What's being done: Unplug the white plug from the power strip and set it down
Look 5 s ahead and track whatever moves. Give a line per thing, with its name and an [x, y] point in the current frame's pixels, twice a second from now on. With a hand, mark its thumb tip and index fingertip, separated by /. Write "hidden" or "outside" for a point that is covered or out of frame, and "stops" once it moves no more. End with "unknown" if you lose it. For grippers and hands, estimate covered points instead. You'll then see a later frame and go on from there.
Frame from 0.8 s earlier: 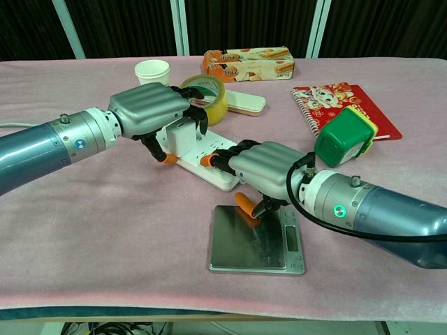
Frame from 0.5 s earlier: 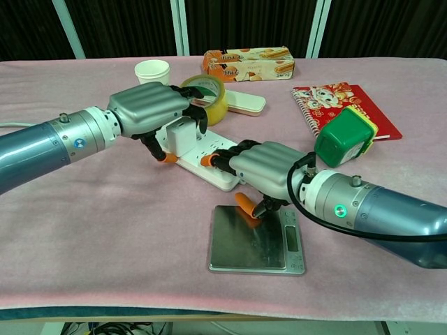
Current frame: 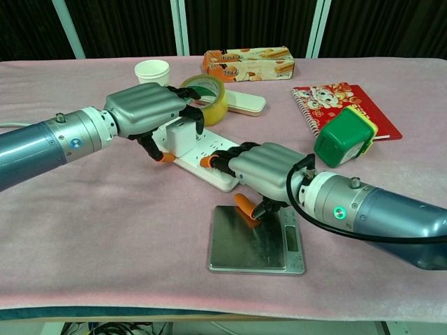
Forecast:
white plug: [181, 137] [181, 138] [181, 138] [182, 136] [184, 133] [185, 125] [178, 105] [113, 107] [42, 147] [14, 176] [4, 186]
left robot hand: [173, 158]/[199, 133] [173, 158]/[199, 134] [174, 159]/[198, 135] [175, 156]/[197, 133] [177, 152]/[198, 131] [178, 145]/[199, 122] [172, 127]/[192, 101] [108, 131]/[131, 103] [33, 173]/[64, 136] [5, 167]/[31, 126] [0, 129]/[15, 90]
right robot hand: [237, 196]/[201, 163] [236, 195]/[203, 170] [236, 195]/[204, 170] [237, 195]/[204, 170] [238, 196]/[204, 170] [239, 197]/[205, 171] [240, 198]/[206, 171] [260, 155]/[229, 126] [345, 112]/[315, 67] outside outside

